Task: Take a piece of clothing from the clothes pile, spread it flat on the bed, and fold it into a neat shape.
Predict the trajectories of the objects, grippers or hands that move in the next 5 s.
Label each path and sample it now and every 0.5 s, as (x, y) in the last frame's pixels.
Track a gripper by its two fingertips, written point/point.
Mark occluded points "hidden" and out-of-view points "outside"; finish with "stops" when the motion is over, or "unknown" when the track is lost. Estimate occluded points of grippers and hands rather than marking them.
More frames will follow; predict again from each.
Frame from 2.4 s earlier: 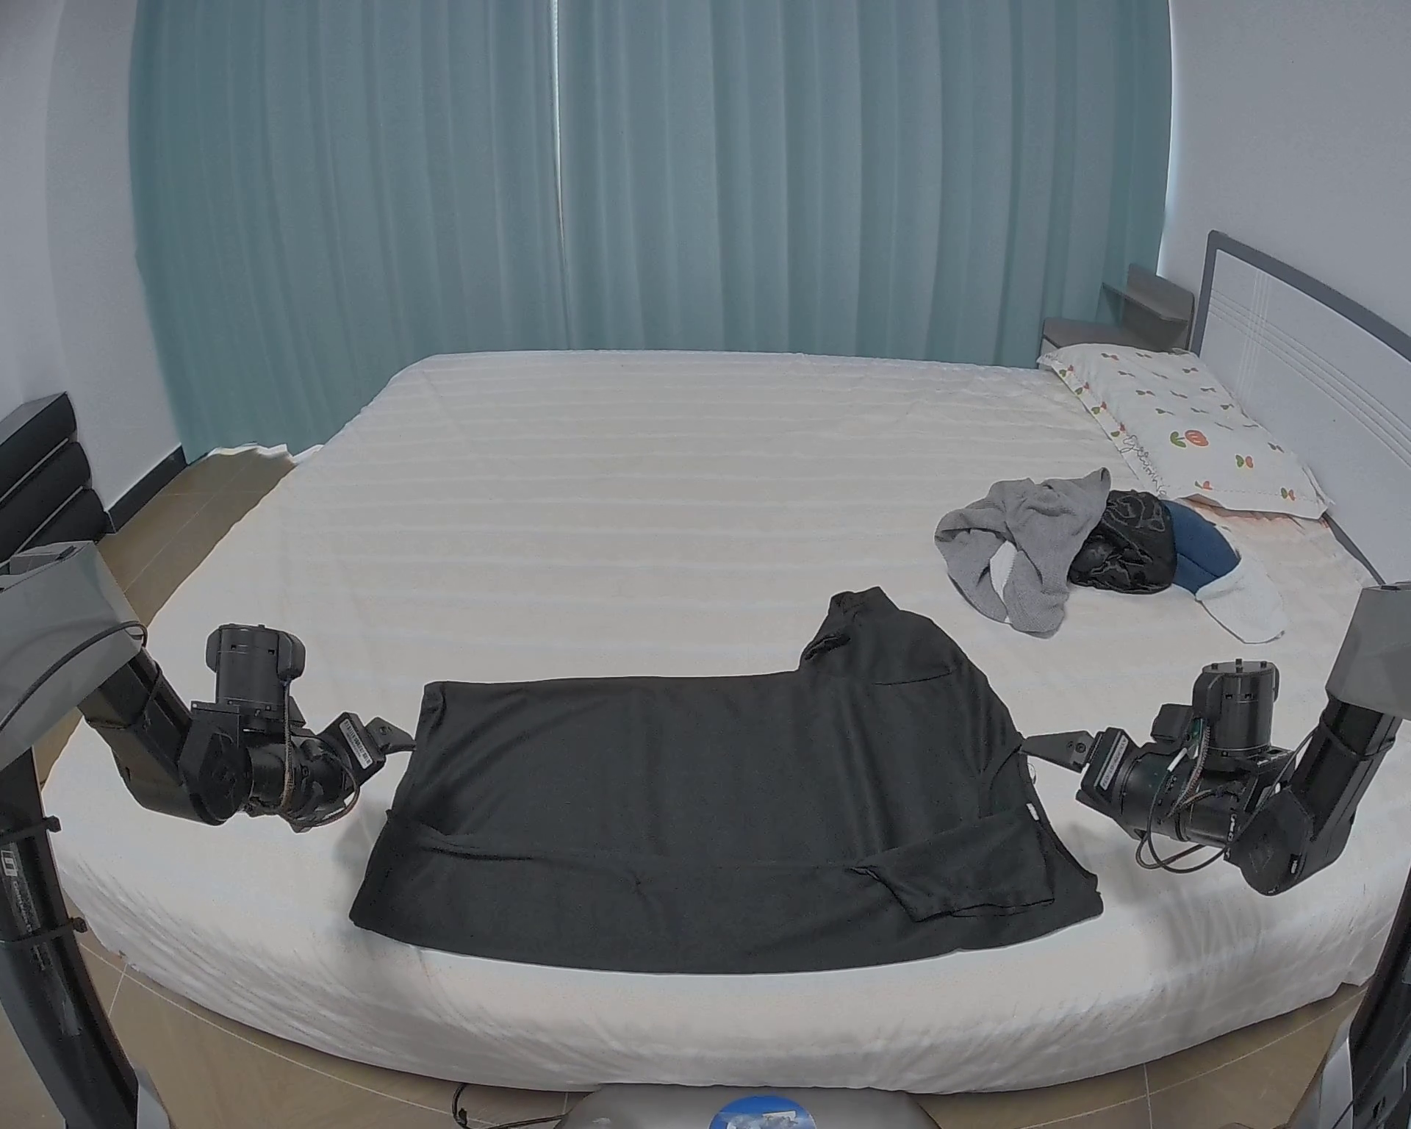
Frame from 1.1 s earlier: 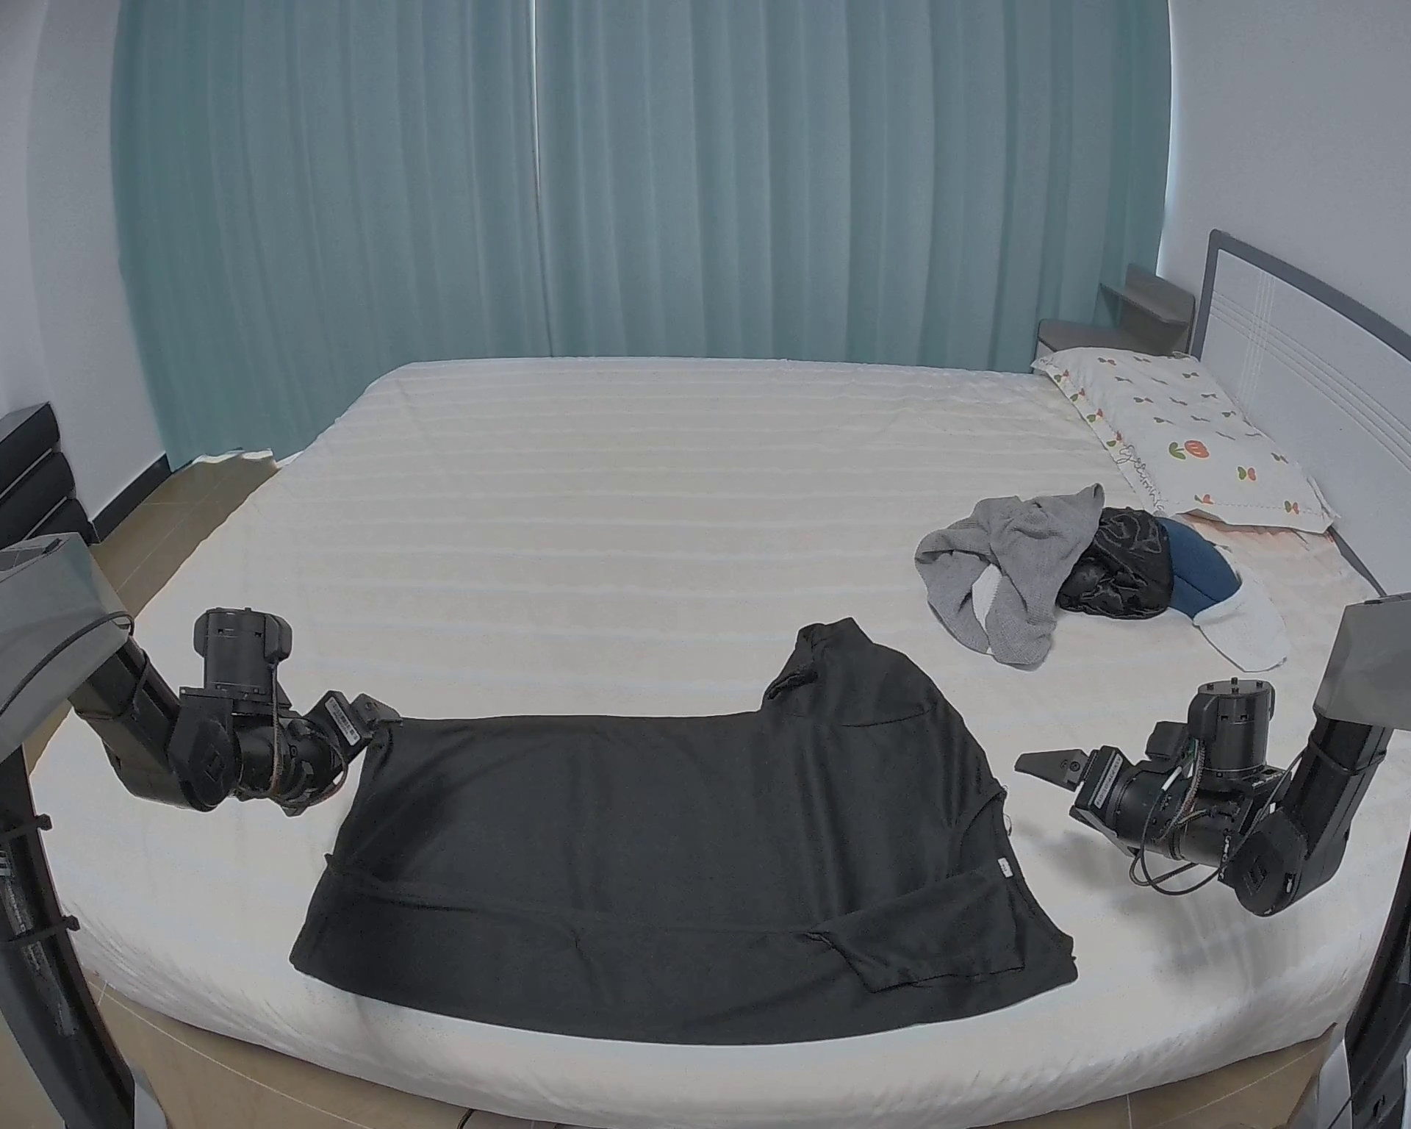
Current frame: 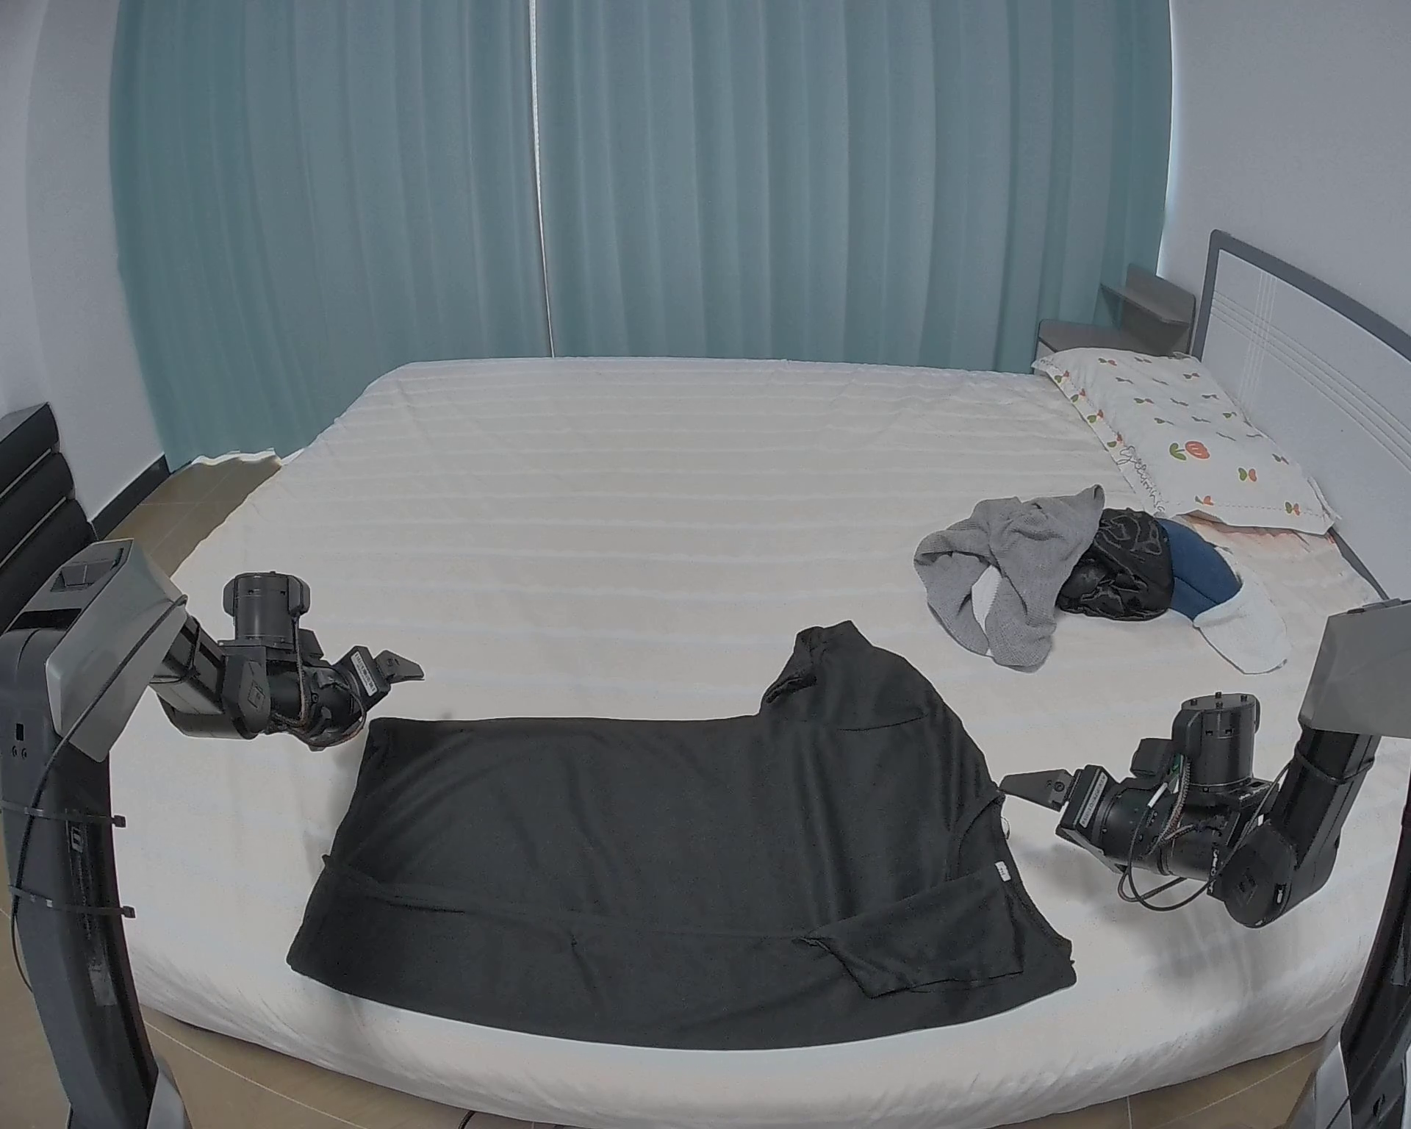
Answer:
robot's left gripper: (361, 726)/(420, 677) (383, 723)/(403, 707) (377, 709)/(380, 706) (365, 702)/(367, 698) (359, 707)/(362, 704) (357, 709)/(360, 705) (347, 695)/(349, 691) (337, 684)/(340, 680) (337, 682)/(340, 678) (338, 688)/(341, 685) (337, 720)/(340, 716)
robot's right gripper: (1007, 775)/(1061, 820) (1005, 786)/(1059, 830) (991, 760)/(1050, 801) (929, 685)/(997, 716) (889, 661)/(957, 681) (915, 678)/(922, 680) (941, 656)/(944, 657) (956, 638)/(959, 640) (967, 626)/(970, 628) (971, 639)/(974, 641) (984, 681)/(987, 683)

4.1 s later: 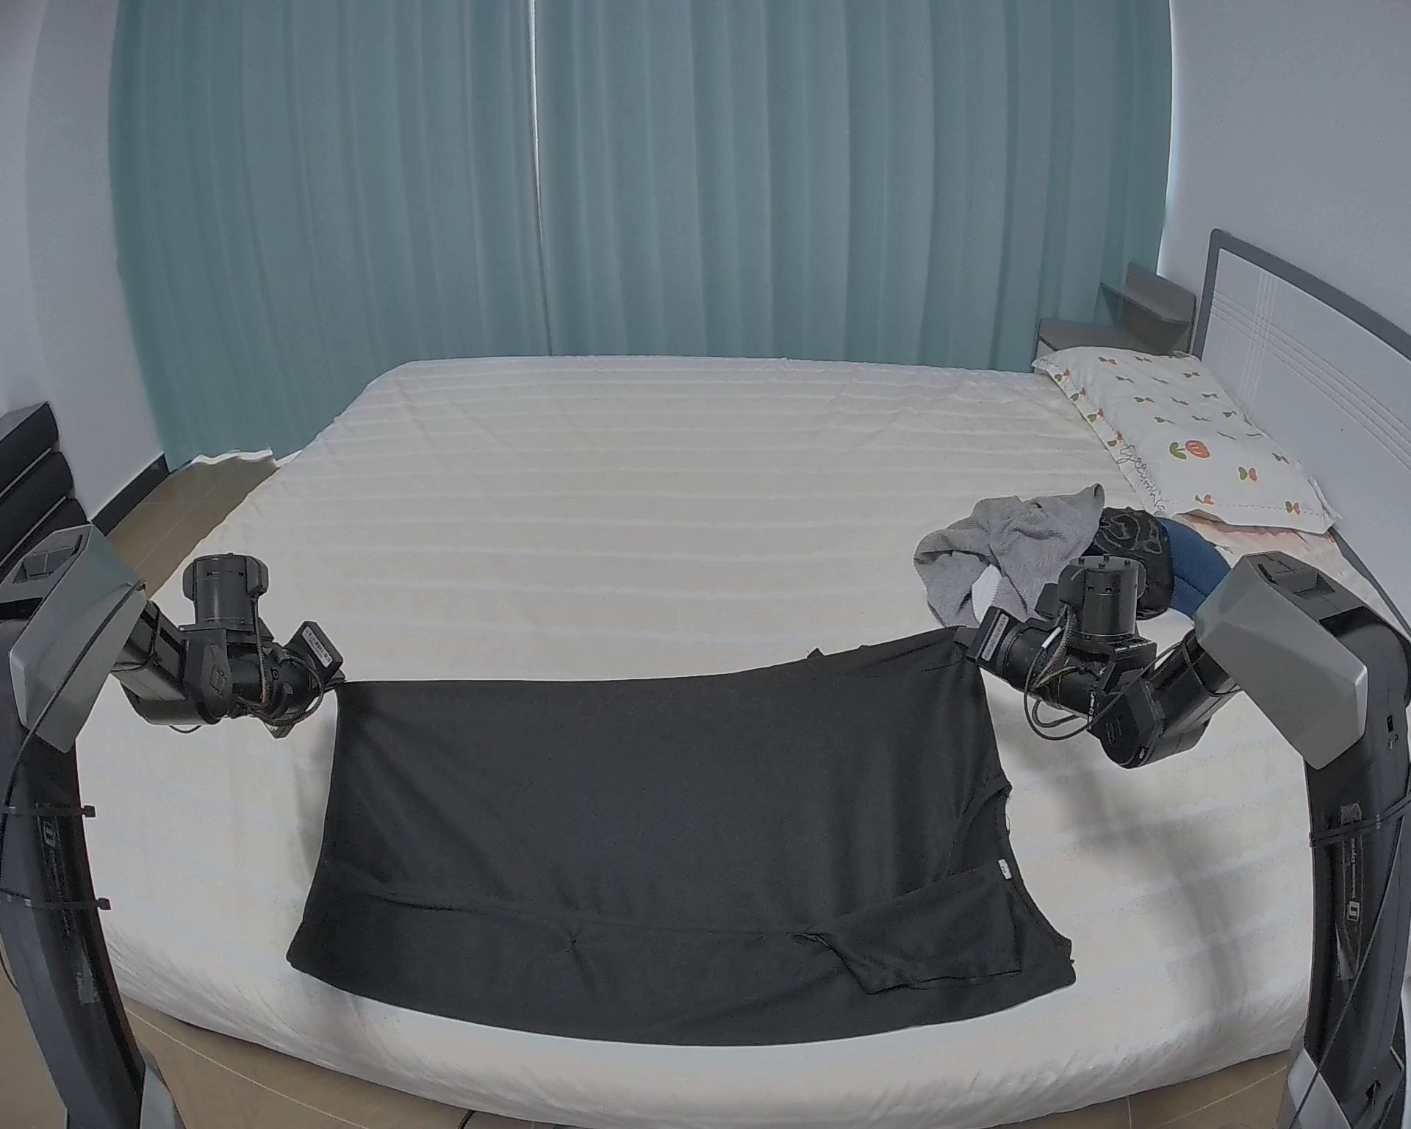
black T-shirt: (681, 847) (683, 860) (685, 874) (690, 891) (677, 860) (677, 849) (679, 862) (686, 890) (688, 904) stops
robot's left gripper: (338, 682)/(341, 678) (338, 693)/(341, 689) (335, 729)/(339, 726) (327, 772)/(331, 769) (323, 687)/(326, 683) (331, 672)/(333, 668) (329, 709)/(332, 706) (324, 777)/(327, 774) (320, 844)/(324, 842) (317, 873)/(338, 863) (283, 870)/(352, 830)
robot's right gripper: (969, 624)/(973, 626) (972, 643)/(975, 645) (989, 693)/(992, 695) (1006, 738)/(1009, 739) (991, 658)/(994, 660) (975, 647)/(979, 649) (987, 678)/(990, 679) (1003, 740)/(1006, 742) (1011, 816)/(1015, 816) (1004, 858)/(1023, 858) (993, 805)/(1053, 825)

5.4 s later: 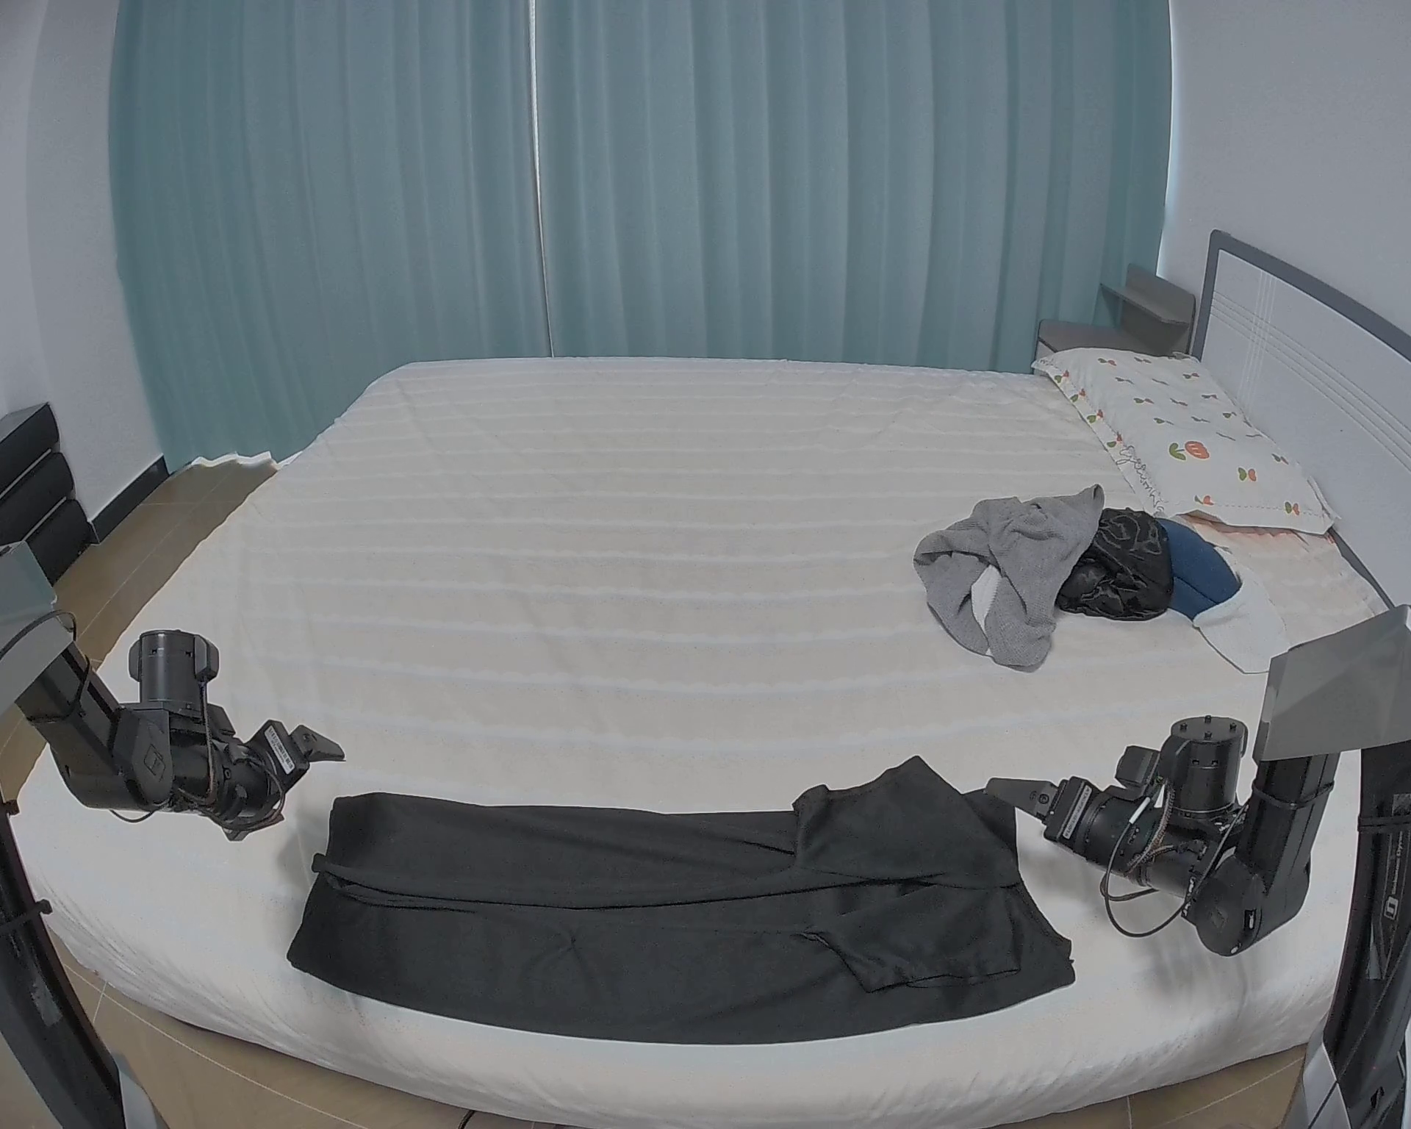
black T-shirt: (690, 911) (690, 911) (691, 909) (692, 908) (692, 906) (692, 890) (692, 873) (692, 860) stops
robot's left gripper: (284, 812)/(342, 752) (334, 818)/(381, 774) (348, 766)/(351, 762) (349, 779)/(352, 776) (350, 781)/(353, 778) (327, 814)/(376, 749) (303, 832)/(350, 762) (302, 875)/(352, 805) (314, 887)/(358, 839) (319, 895)/(323, 892) (310, 914)/(315, 912)
robot's right gripper: (995, 771)/(1048, 808) (994, 756)/(1040, 804) (983, 751)/(1029, 798) (1002, 775)/(1004, 777) (1015, 751)/(1018, 753) (997, 734)/(1038, 778) (1012, 721)/(1055, 774) (1033, 726)/(1076, 785) (1028, 757)/(1065, 824) (1029, 767)/(1067, 834) (1030, 771)/(1068, 838)

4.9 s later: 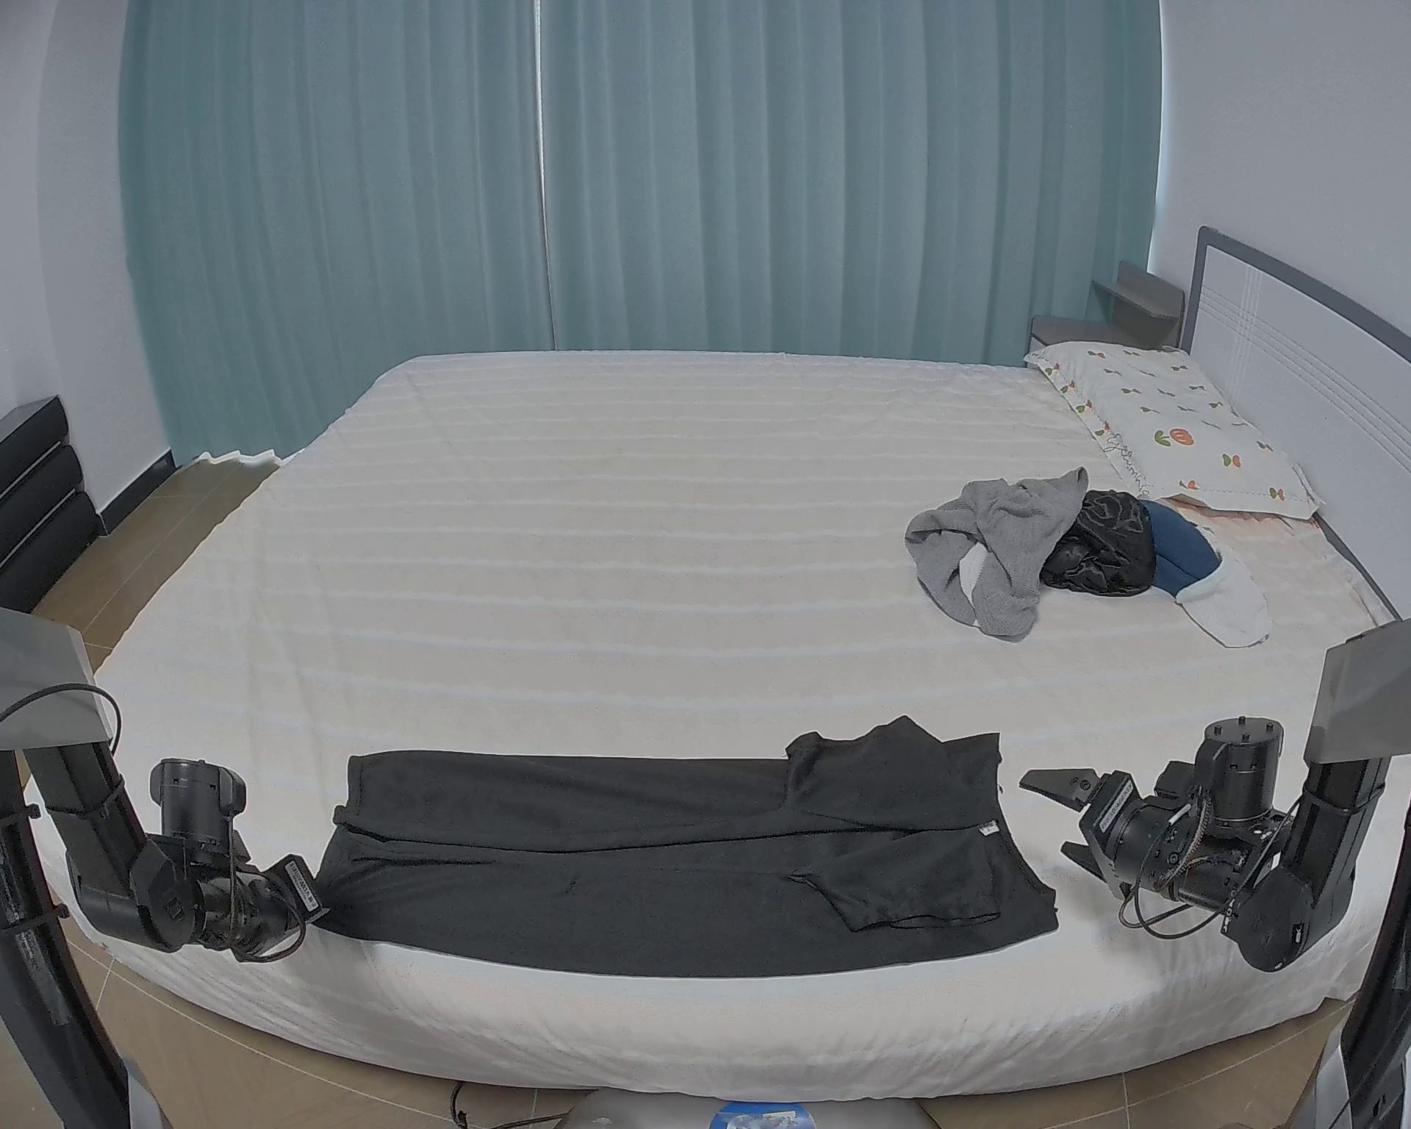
robot's left gripper: (312, 914)/(317, 911) (275, 921)/(339, 879) (290, 850)/(356, 801) (329, 849)/(389, 826) (339, 832)/(343, 831) (333, 838)/(374, 817) (328, 823)/(390, 789) (351, 819)/(355, 817) (347, 821)/(350, 819) (327, 840)/(384, 806) (322, 826)/(383, 792)
robot's right gripper: (1030, 770)/(1068, 837) (1031, 772)/(1068, 838) (1030, 774)/(1069, 840) (1032, 773)/(1070, 839) (1032, 772)/(1070, 839) (1031, 775)/(1070, 841) (1029, 777)/(1068, 843) (1027, 781)/(1066, 847) (1019, 784)/(1059, 849) (997, 794)/(1040, 856) (997, 799)/(1040, 860)

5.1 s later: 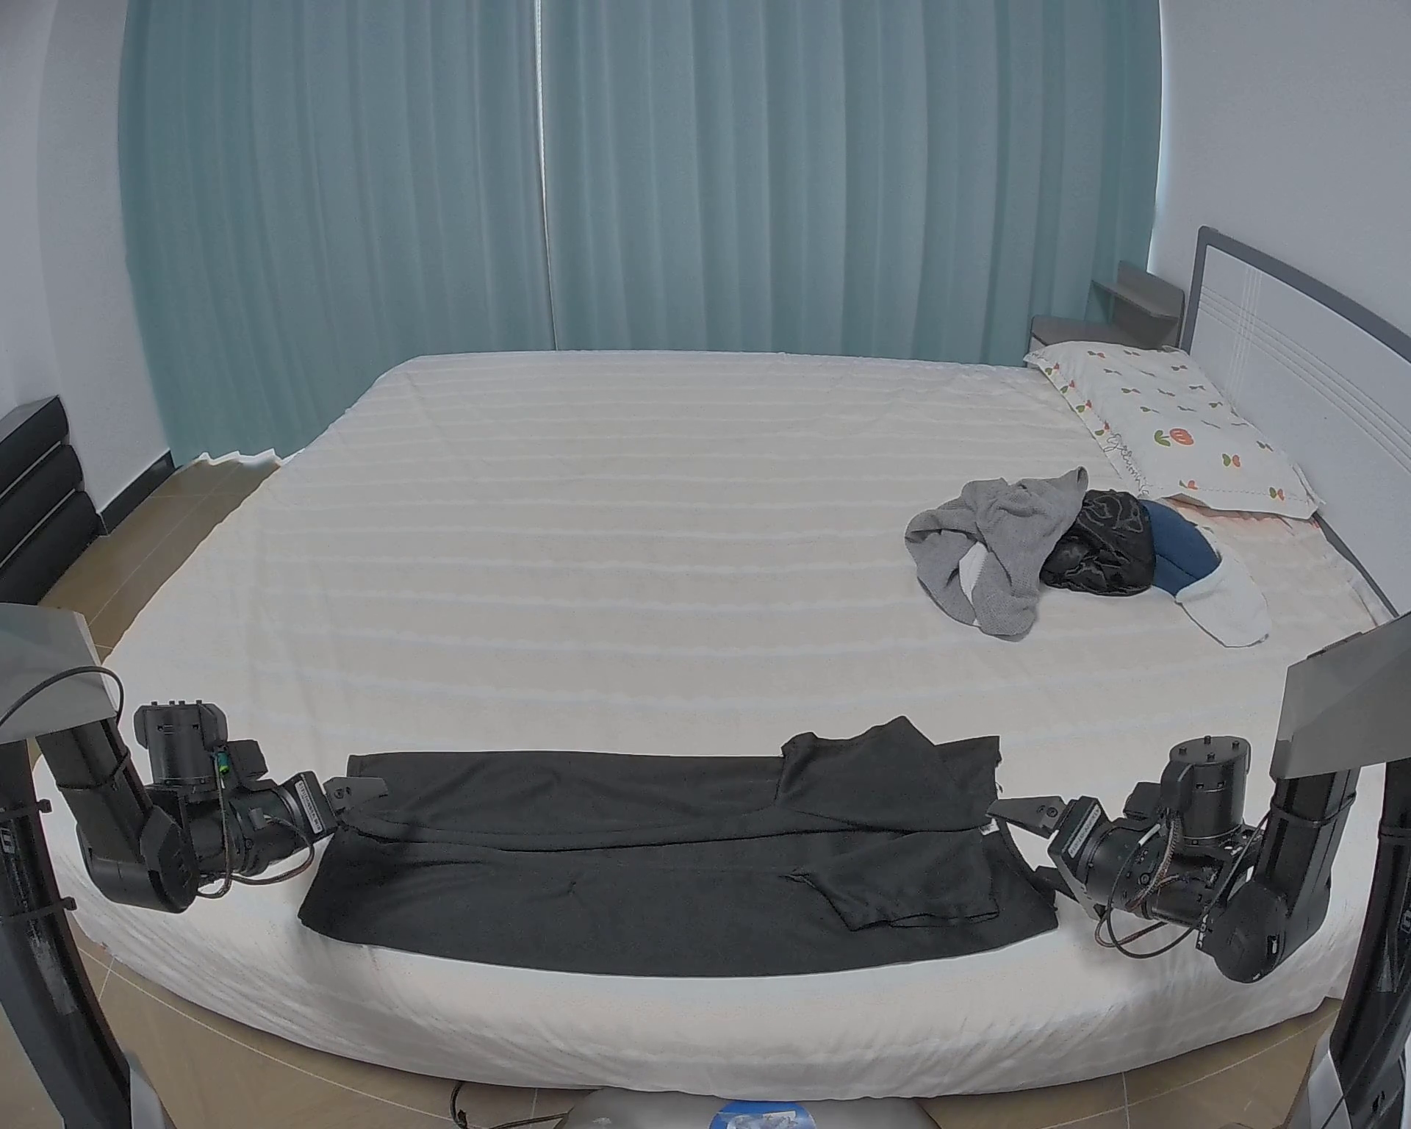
robot's left gripper: (322, 822)/(382, 788) (343, 841)/(407, 814) (367, 840)/(375, 836) (357, 840)/(361, 838) (331, 851)/(385, 821) (316, 801)/(366, 747) (341, 773)/(393, 720) (366, 756)/(368, 753) (359, 751)/(362, 748) stops
robot's right gripper: (997, 799)/(1041, 861) (997, 798)/(1040, 860) (997, 799)/(1040, 861) (998, 797)/(1041, 859) (1001, 787)/(1043, 850) (992, 750)/(1034, 813) (974, 711)/(1016, 774) (975, 710)/(1017, 772) (975, 711)/(1020, 772) (952, 695)/(1002, 753) (972, 718)/(976, 722)

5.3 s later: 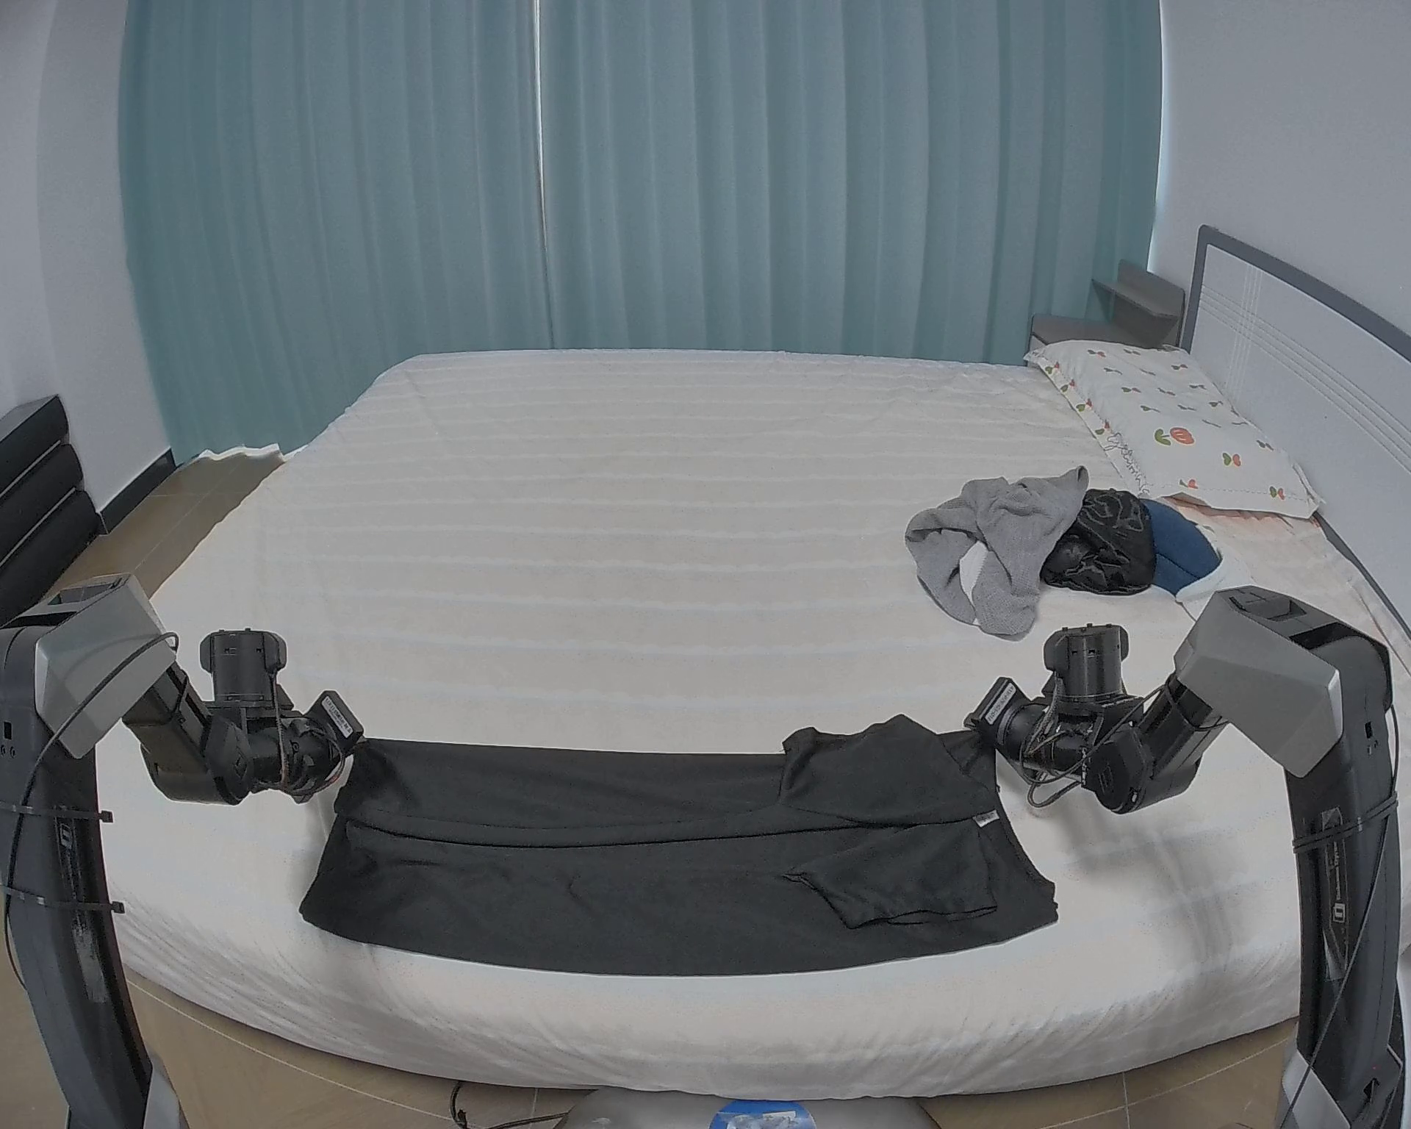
black T-shirt: (683, 849) (683, 851) (684, 841) (685, 829) (685, 816) stops
robot's left gripper: (360, 744)/(363, 741) (336, 773)/(383, 711) (319, 777)/(363, 710) (328, 783)/(377, 718) (385, 790)/(438, 719) (369, 813)/(427, 753) (331, 791)/(384, 731) (336, 763)/(399, 721) (346, 785)/(411, 749) (352, 798)/(420, 770) (349, 787)/(417, 760)
robot's right gripper: (976, 710)/(979, 715) (963, 691)/(1015, 746) (1021, 728)/(1069, 790) (1051, 737)/(1091, 807) (1044, 749)/(1084, 818) (1041, 757)/(1082, 826) (1041, 760)/(1082, 828) (1035, 768)/(1078, 835) (1027, 776)/(1071, 842) stops

